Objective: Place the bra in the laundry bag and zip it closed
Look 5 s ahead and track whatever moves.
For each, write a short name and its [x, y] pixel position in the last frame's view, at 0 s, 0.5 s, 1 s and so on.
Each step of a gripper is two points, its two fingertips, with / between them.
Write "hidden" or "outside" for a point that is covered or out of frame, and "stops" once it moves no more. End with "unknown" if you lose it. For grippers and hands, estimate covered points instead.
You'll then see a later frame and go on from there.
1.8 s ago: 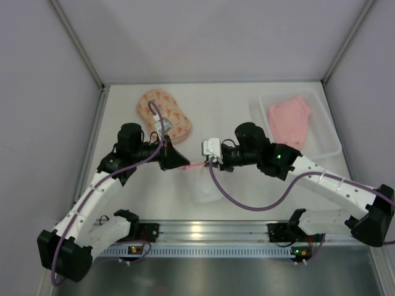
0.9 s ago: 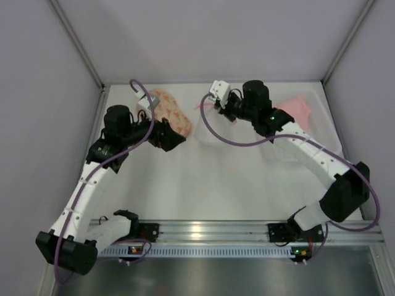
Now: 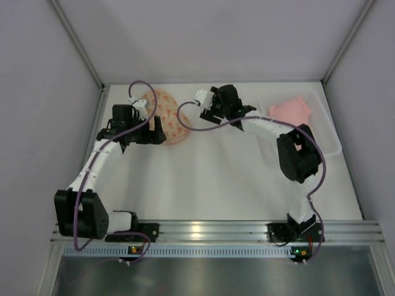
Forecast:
peach floral laundry bag: [164, 117] [164, 117] [164, 115] [165, 115] [167, 153] [166, 156] [164, 156] [162, 156] [163, 156] [167, 158] [180, 163]
robot's left gripper: [147, 137]/[165, 138] [158, 142]/[169, 140] [159, 137]/[169, 135] [165, 133]/[175, 139] [169, 169]/[170, 172] [170, 168]/[171, 171] [126, 145]/[137, 142] [128, 149]/[139, 145] stops
robot's right gripper: [211, 115]/[218, 98] [224, 112]/[238, 90] [229, 132]/[241, 111] [228, 135]/[240, 114] [231, 139]/[243, 118] [225, 151]/[235, 132] [185, 178]/[184, 163] [168, 191]/[164, 180] [167, 183]/[167, 182] [171, 157]/[171, 157] [221, 171]/[221, 171]

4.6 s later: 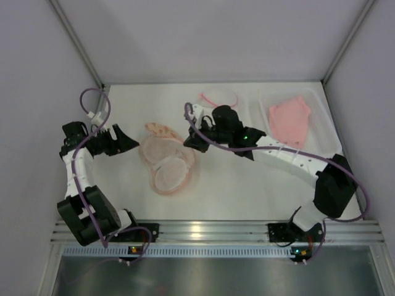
peach floral laundry bag: [168, 159] [184, 164] [192, 163] [199, 161] [204, 159] [205, 160] [211, 162] stops
robot's left gripper: [128, 146]/[139, 143] [137, 148]/[150, 148] [150, 154]/[162, 152] [151, 149]/[162, 148] [154, 139]/[167, 140] [166, 161]/[177, 160] [176, 151]/[187, 151] [176, 137]/[189, 140] [176, 135]/[189, 138] [176, 136]/[189, 140] [175, 138]/[189, 141]
robot's right gripper: [184, 144]/[184, 144] [221, 162]/[221, 162] [232, 157]/[232, 157] [245, 167]/[250, 169] [231, 137]/[234, 136] [232, 160]/[235, 160] [240, 173]/[244, 173] [264, 102]/[279, 99] [295, 113]/[309, 114] [293, 111]/[305, 111] [290, 116]/[292, 117]

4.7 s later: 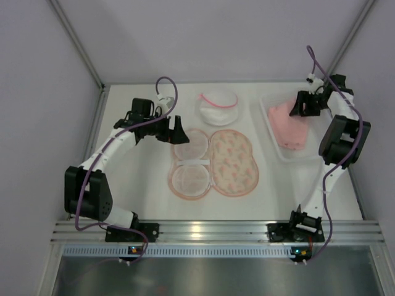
pink bra: [289, 124] [291, 110] [293, 96] [277, 89] [225, 121] [189, 148] [183, 143] [189, 146] [193, 160] stops
robot's left gripper: [176, 137]/[189, 140] [175, 137]/[188, 141] [171, 131]/[185, 138] [171, 121]/[185, 129] [137, 112]/[151, 108] [139, 121]/[152, 117] [139, 123]/[151, 120] [142, 130]/[155, 129] [149, 144]/[162, 154] [157, 156]/[166, 178] [166, 139]/[175, 160]
robot's right gripper: [289, 115]/[299, 116] [291, 115]/[291, 115] [314, 78]/[314, 78] [290, 64]/[290, 64] [226, 99]/[226, 99] [188, 134]/[188, 134] [182, 123]/[182, 123] [189, 126]/[189, 126] [201, 155]/[201, 155] [200, 156]/[200, 156] [195, 144]/[195, 144]

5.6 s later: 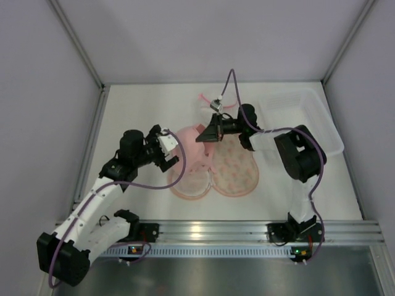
pink bra: [193, 150] [195, 159] [195, 163] [195, 163] [195, 163] [195, 163] [194, 164] [194, 163] [197, 163] [200, 163] [201, 163]
robot's left gripper: [167, 137]/[178, 157] [161, 138]/[175, 156] [162, 147]/[177, 162] [157, 151]/[171, 153] [169, 147]/[179, 143] [179, 147]/[184, 143] [178, 142]/[181, 140] [174, 142]/[178, 141] [168, 145]/[175, 145] [161, 154]/[167, 157] [163, 168]/[166, 171]
robot's right gripper: [195, 140]/[195, 140] [202, 172]/[202, 172] [206, 171]/[209, 171] [213, 156]/[218, 156] [207, 139]/[215, 141] [202, 144]/[211, 148] [194, 148]/[201, 153] [195, 147]/[195, 147] [198, 155]/[202, 159] [212, 163]/[221, 165] [216, 177]/[222, 177]

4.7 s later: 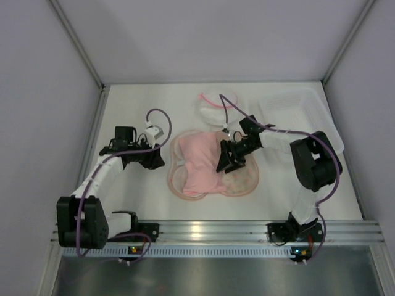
peach floral laundry bag: [213, 163] [212, 163] [209, 162] [211, 161] [211, 161] [211, 161] [211, 161] [211, 161] [212, 160] [212, 159] [203, 160]
pink bra: [201, 163] [198, 163] [190, 160] [189, 160] [189, 160] [189, 160] [189, 160] [189, 160] [194, 160] [202, 161] [198, 163]
robot's left gripper: [160, 160]/[164, 163] [166, 172]/[168, 174] [171, 173]/[172, 175] [170, 169]/[172, 172] [160, 147]/[165, 150] [160, 148]/[166, 151] [159, 148]/[165, 151] [158, 148]/[165, 151] [159, 149]/[166, 151] [146, 145]/[153, 145] [142, 147]/[149, 146]
robot's right gripper: [217, 171]/[225, 172] [209, 178]/[214, 178] [195, 169]/[197, 169] [195, 173]/[200, 173] [201, 149]/[208, 147] [245, 145]/[250, 144] [252, 156]/[258, 155] [249, 158]/[250, 157] [252, 133]/[252, 133] [223, 143]/[223, 143] [191, 159]/[193, 153]

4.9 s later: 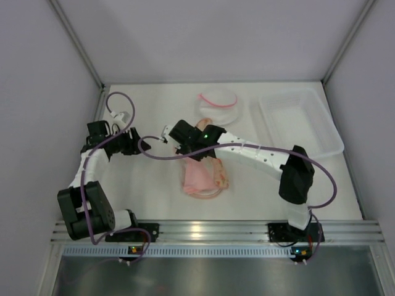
peach floral laundry bag: [204, 160] [202, 160] [202, 160] [201, 161] [200, 161] [197, 163] [194, 164] [193, 166] [193, 167] [193, 168] [195, 165]
pink bra: [198, 163] [197, 163] [197, 163] [196, 163] [195, 162] [193, 162] [191, 162] [190, 164] [190, 165] [190, 166] [192, 163]
robot's left gripper: [143, 147]/[150, 147] [137, 146]/[144, 145] [165, 164]/[168, 165] [177, 164]/[179, 164] [180, 162]/[183, 162] [172, 158]/[175, 157] [178, 151]/[181, 150] [178, 148]/[184, 145] [144, 129]/[151, 127] [139, 137]/[146, 139] [175, 173]/[173, 187]
robot's right gripper: [197, 152]/[197, 152] [189, 152]/[195, 143] [237, 168]/[242, 165] [218, 174]/[222, 170] [197, 170]/[201, 165] [222, 162]/[229, 158] [208, 174]/[213, 169] [195, 168]/[201, 162] [181, 158]/[185, 146] [181, 155]/[183, 148] [184, 151]/[186, 145]

